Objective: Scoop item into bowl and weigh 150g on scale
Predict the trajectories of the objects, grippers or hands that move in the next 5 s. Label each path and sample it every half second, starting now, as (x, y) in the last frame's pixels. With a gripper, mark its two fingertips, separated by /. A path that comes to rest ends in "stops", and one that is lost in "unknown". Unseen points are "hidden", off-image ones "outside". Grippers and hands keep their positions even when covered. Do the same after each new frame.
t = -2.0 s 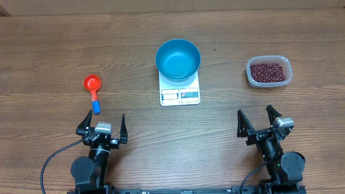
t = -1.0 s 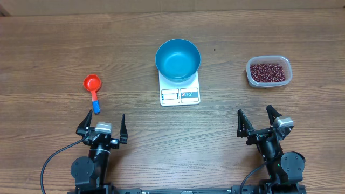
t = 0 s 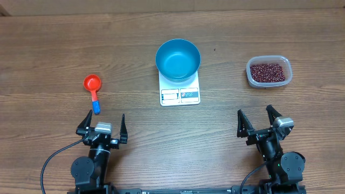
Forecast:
red measuring scoop with blue handle: (94, 91) (94, 91) (94, 91) (94, 91) (94, 91) (94, 91) (94, 91) (94, 91) (93, 92) (96, 69) (116, 64)
robot's left gripper: (93, 111)/(123, 115) (90, 111)/(120, 115) (89, 112)/(119, 115) (89, 111)/(119, 113) (81, 82)/(112, 83) (89, 75)/(115, 74) (74, 85)/(97, 82) (81, 84)/(94, 83) (88, 83)/(88, 83) (81, 54)/(81, 53) (109, 67)/(109, 67)
robot's right gripper: (240, 111)/(267, 106) (240, 111)/(267, 106) (240, 111)/(267, 106) (240, 111)/(267, 106) (240, 111)/(267, 106) (240, 111)/(267, 106) (240, 111)/(267, 106) (240, 111)/(267, 106) (240, 111)/(267, 106) (240, 111)/(267, 106) (229, 119)/(252, 105)

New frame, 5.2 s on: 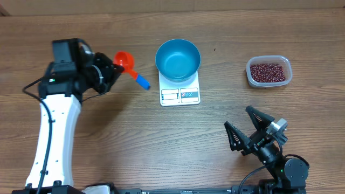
red measuring scoop with blue handle: (129, 68) (155, 68) (171, 75) (174, 85) (176, 84) (179, 82) (180, 81) (181, 81) (185, 81) (205, 78) (249, 71)
robot's left gripper: (124, 68)/(124, 68) (147, 69)/(147, 69) (157, 80)/(157, 79) (160, 90)/(160, 90) (163, 90)/(164, 89) (168, 88)/(168, 88) (168, 88)/(169, 87) (168, 87)/(169, 86) (167, 90)/(170, 83) (154, 74)/(166, 65) (168, 75)/(187, 78)
robot's right gripper: (227, 123)/(246, 107) (226, 102)/(243, 93) (210, 73)/(218, 74) (184, 82)/(192, 84) (180, 84)/(187, 86) (181, 84)/(186, 85) (182, 83)/(185, 84) (184, 83)/(184, 83) (185, 83)/(185, 83) (208, 82)/(208, 82) (259, 69)/(259, 69)

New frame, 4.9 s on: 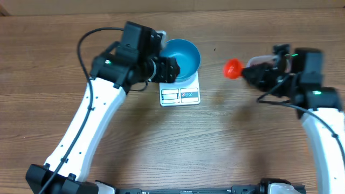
red measuring scoop with blue handle: (240, 71) (274, 71) stops
robot's left gripper: (163, 70)/(181, 72) (187, 86)/(204, 94) (185, 101)/(185, 101) (185, 95)/(185, 95) stops
robot's right gripper: (246, 72)/(246, 72) (277, 73)/(277, 73) stops

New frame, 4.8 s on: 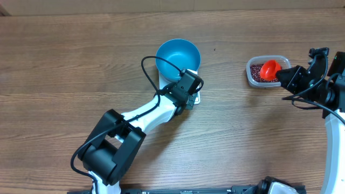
robot's left gripper: (184, 93)/(184, 93) (183, 95)/(183, 95) (185, 72)/(186, 72) (171, 79)/(171, 79) (168, 89)/(169, 89) (168, 92)/(168, 92) (161, 91)/(177, 95) (155, 89)/(183, 97) (152, 91)/(179, 102) (148, 99)/(174, 109) (151, 102)/(175, 112)

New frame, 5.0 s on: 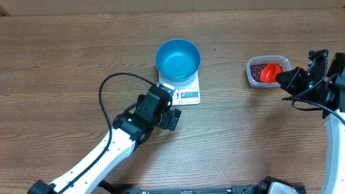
red measuring scoop with blue handle: (276, 75) (276, 75) (276, 76) (276, 76) (280, 72) (291, 62) (302, 52) (290, 60) (283, 67) (281, 70) (277, 71)
robot's right gripper: (278, 77)/(278, 77) (278, 77)/(278, 77) (278, 78)/(278, 78) (278, 78)/(278, 78) (278, 78)/(278, 78) (298, 64)/(298, 64) (303, 53)/(303, 53) (293, 58)/(293, 58) (284, 68)/(284, 68) (281, 69)/(281, 69) (271, 74)/(271, 74)

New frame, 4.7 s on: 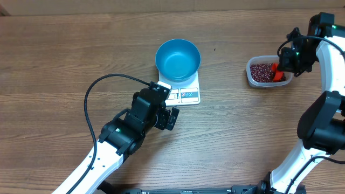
red measuring scoop with blue handle: (280, 70) (275, 71) (270, 72) (268, 74) (272, 74) (276, 73) (279, 72) (266, 63) (232, 57) (199, 54) hidden
robot's right gripper: (279, 69)/(279, 69) (268, 75)/(268, 75) (266, 75)/(266, 75) (266, 78)/(266, 78) (270, 76)/(270, 76) (277, 77)/(277, 77) (281, 75)/(281, 75) (268, 68)/(268, 68) (232, 61)/(232, 61) (197, 61)/(197, 61) (189, 60)/(189, 60)

